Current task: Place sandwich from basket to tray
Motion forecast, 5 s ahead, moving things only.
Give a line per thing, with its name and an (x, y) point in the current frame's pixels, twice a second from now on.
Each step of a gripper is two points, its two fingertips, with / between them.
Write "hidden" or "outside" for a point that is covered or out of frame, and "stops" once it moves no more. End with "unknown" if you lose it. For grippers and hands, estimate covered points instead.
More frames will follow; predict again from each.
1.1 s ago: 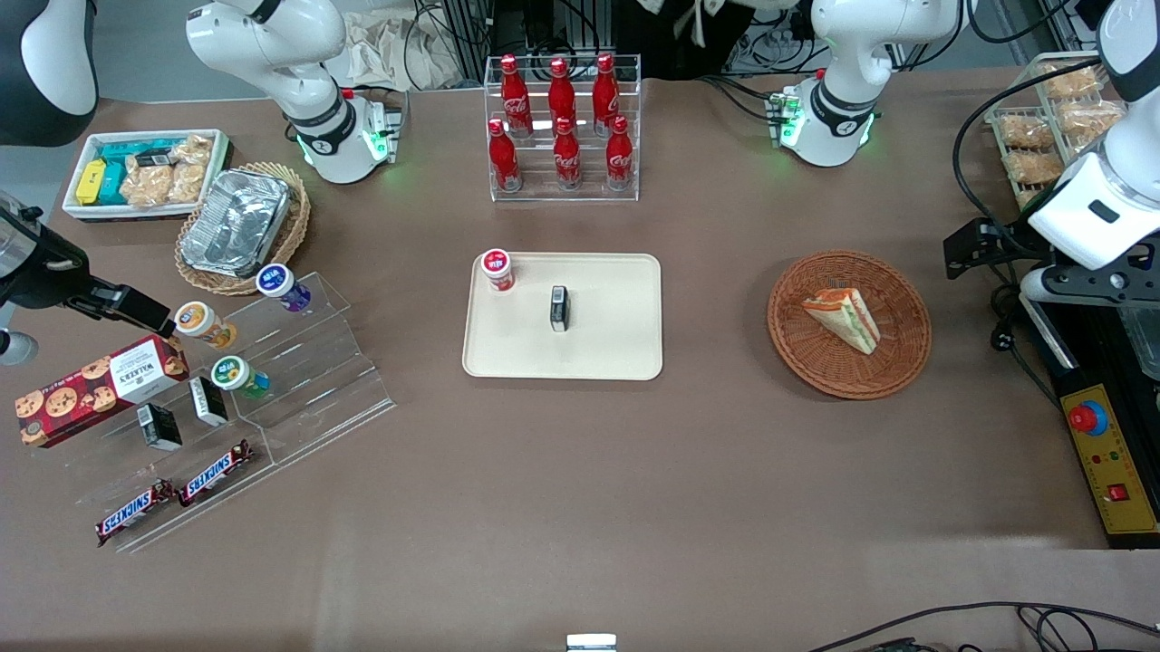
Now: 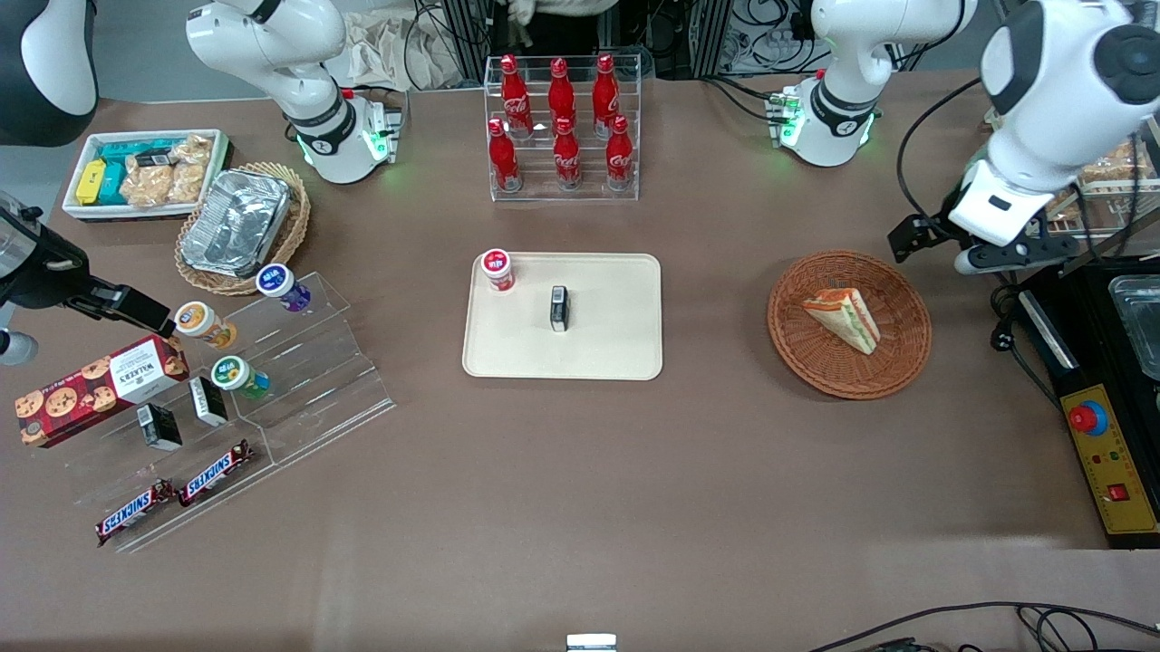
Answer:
triangular sandwich: (845, 319) (845, 319) (845, 319) (845, 319) (845, 319) (845, 319) (847, 319) (877, 297) (881, 283) (884, 269) (820, 266)
gripper: (899, 259)/(960, 252) (883, 277)/(925, 250) (854, 303)/(885, 270) (847, 317)/(874, 283) (838, 324)/(863, 290) (837, 323)/(858, 294) (846, 315)/(851, 308) (882, 289)/(887, 284) (922, 262)/(926, 257) (897, 252)/(903, 249) (837, 237)/(843, 234)

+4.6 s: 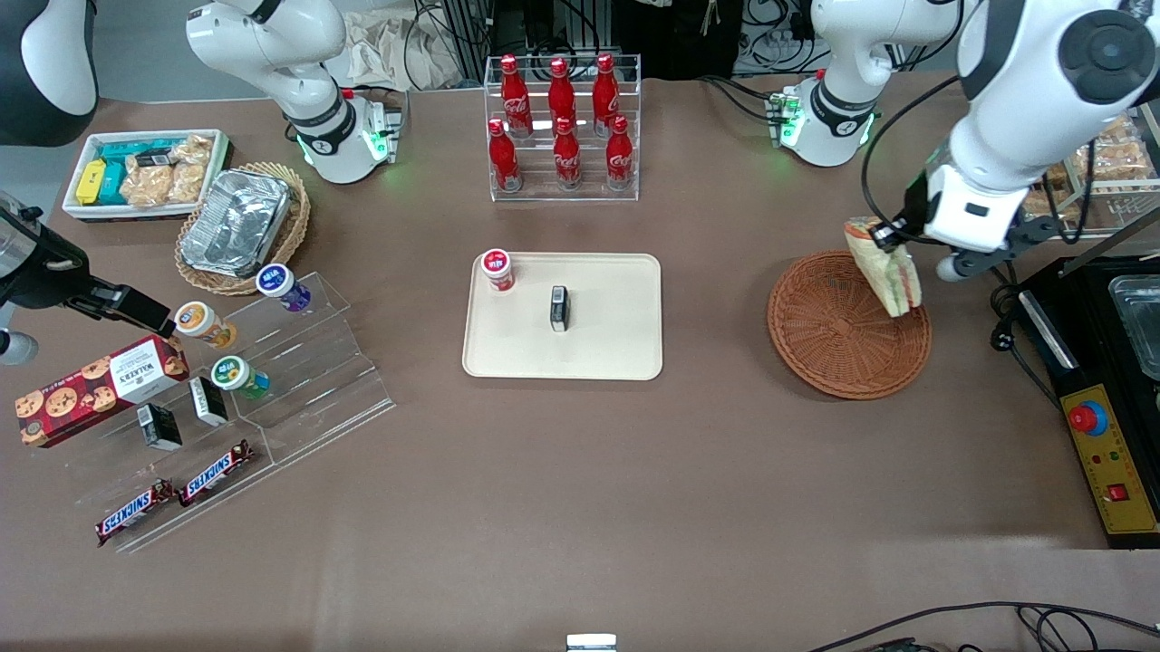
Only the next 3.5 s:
triangular sandwich: (884, 264) (793, 266) (705, 274) (642, 299) (624, 310) (635, 316) stops
gripper: (886, 250)/(892, 247) (806, 232)/(813, 229) (693, 240)/(700, 238) (622, 274)/(628, 273) (613, 286)/(618, 285) (625, 299)/(632, 298) (627, 298)/(668, 291) (736, 277)/(796, 264)

